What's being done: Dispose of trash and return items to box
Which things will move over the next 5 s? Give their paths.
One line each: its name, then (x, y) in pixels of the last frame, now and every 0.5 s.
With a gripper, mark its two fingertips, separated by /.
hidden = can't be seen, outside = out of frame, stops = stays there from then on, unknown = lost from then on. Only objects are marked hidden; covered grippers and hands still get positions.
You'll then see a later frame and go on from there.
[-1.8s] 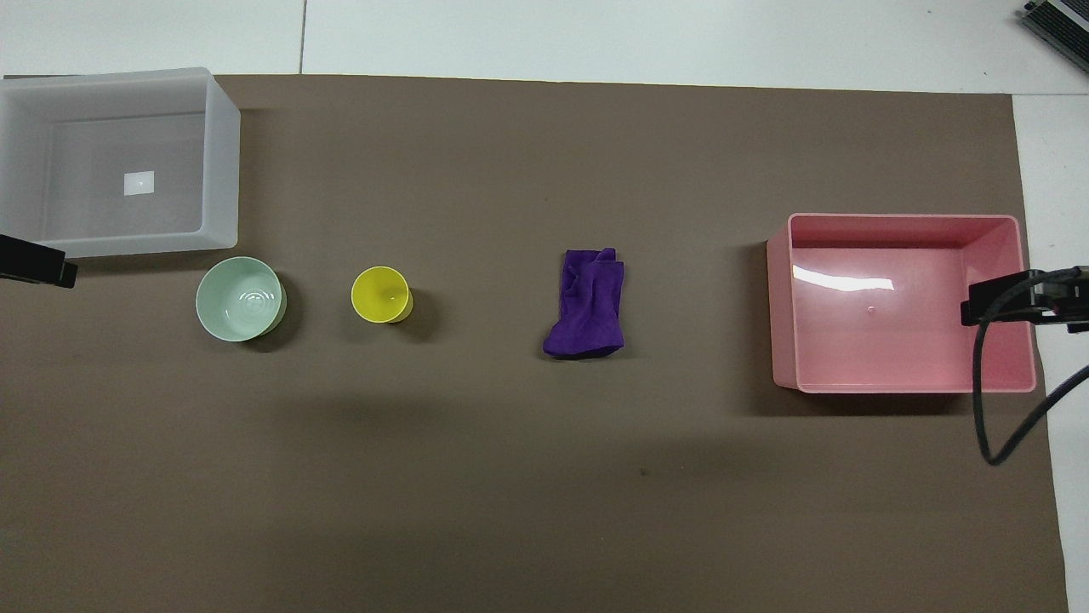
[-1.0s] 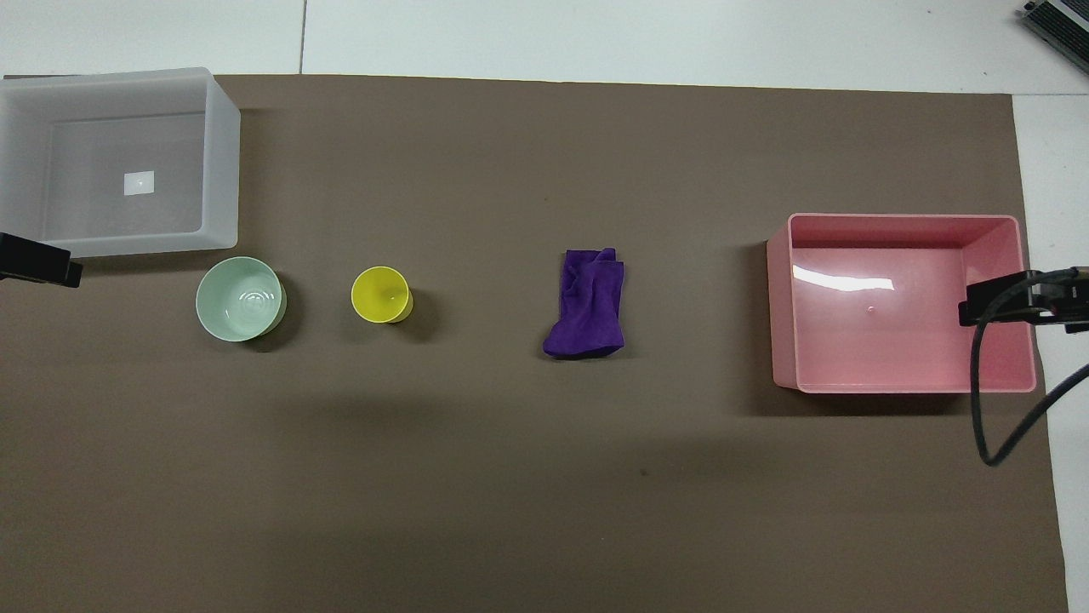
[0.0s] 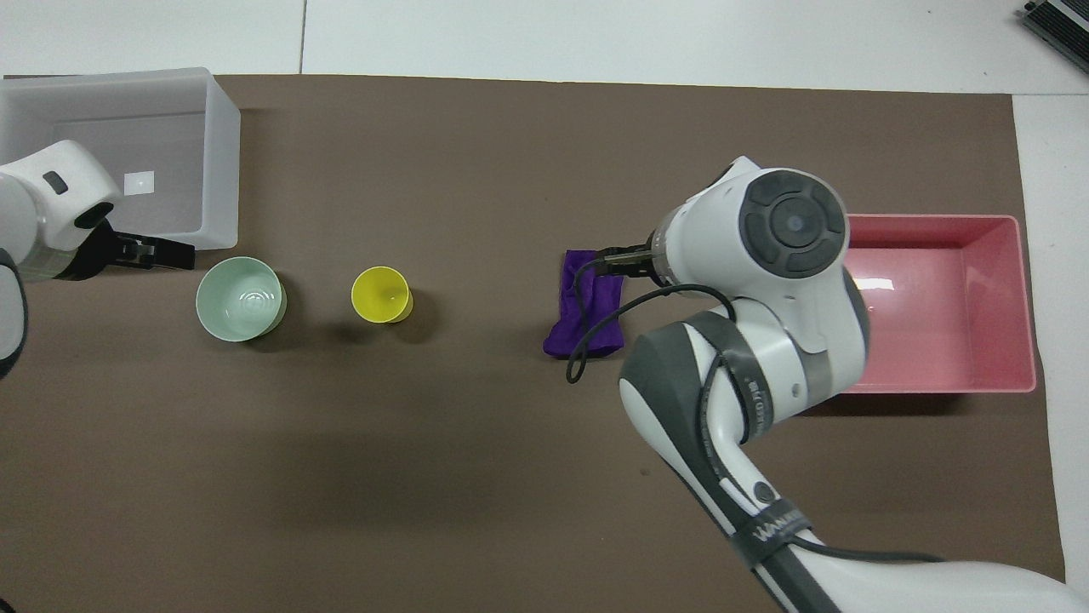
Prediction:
pale green bowl: (240, 300) (240, 300) (240, 300) (248, 278) (169, 216) (128, 161) (144, 149) (161, 160) stops
purple cloth: (587, 305) (587, 305) (587, 305) (587, 301) (707, 283) (853, 277) (903, 289) (872, 302) stops
robot's left gripper: (196, 258)/(124, 252) (236, 273)/(173, 272) (231, 276)/(205, 276) (160, 265)/(159, 265) (90, 201)/(88, 201) (62, 144)/(61, 144) (105, 155)/(103, 155) (125, 161)/(112, 163) (154, 148)/(85, 149) (283, 226)/(215, 222) (371, 271)/(317, 265)
robot's right gripper: (670, 264)/(603, 267) (625, 293)/(566, 295) (608, 300)/(581, 301) (614, 295)/(607, 295) (748, 274)/(740, 273) (912, 266)/(903, 265) (920, 286)/(913, 285) (890, 302)/(877, 300) (922, 288)/(860, 282) (933, 286)/(853, 274) (1036, 301)/(938, 289)

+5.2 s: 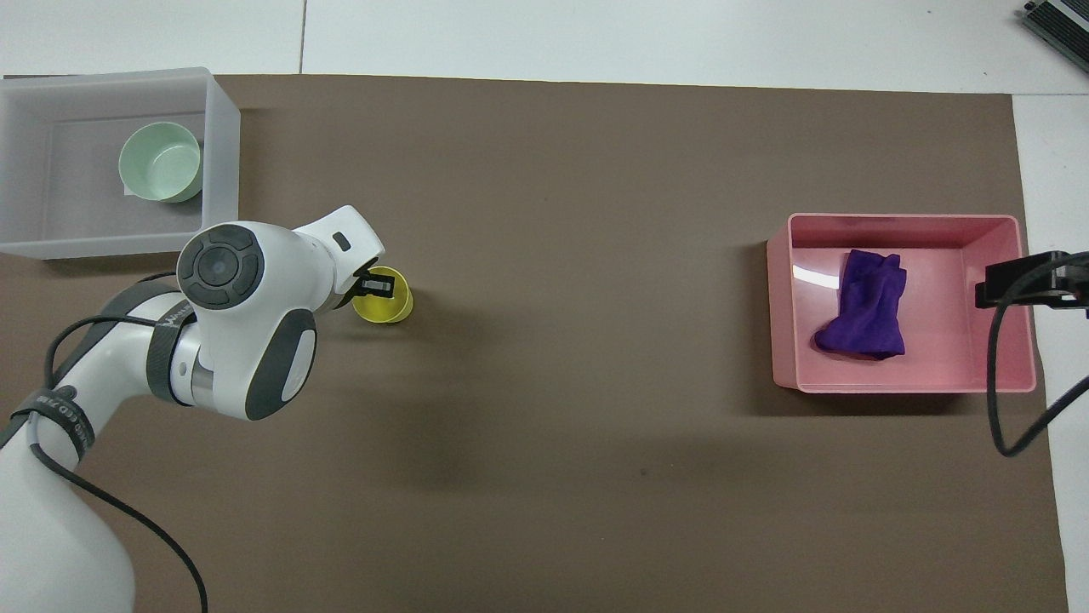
yellow cup: (381, 295) (354, 264) (221, 183) (131, 144) (149, 146) (151, 162) stops
robot's left gripper: (378, 280)/(346, 276) (332, 259)/(330, 259) (192, 183)/(189, 183) (99, 147)/(96, 148) (121, 147)/(118, 148) (140, 155)/(108, 160) (131, 165)/(55, 152) (159, 241)/(78, 223) (88, 263)/outside (75, 256)/outside (69, 262)/outside
robot's right gripper: (1087, 306)/(984, 296) (1087, 313)/(985, 305) (1085, 317)/(984, 310) stops

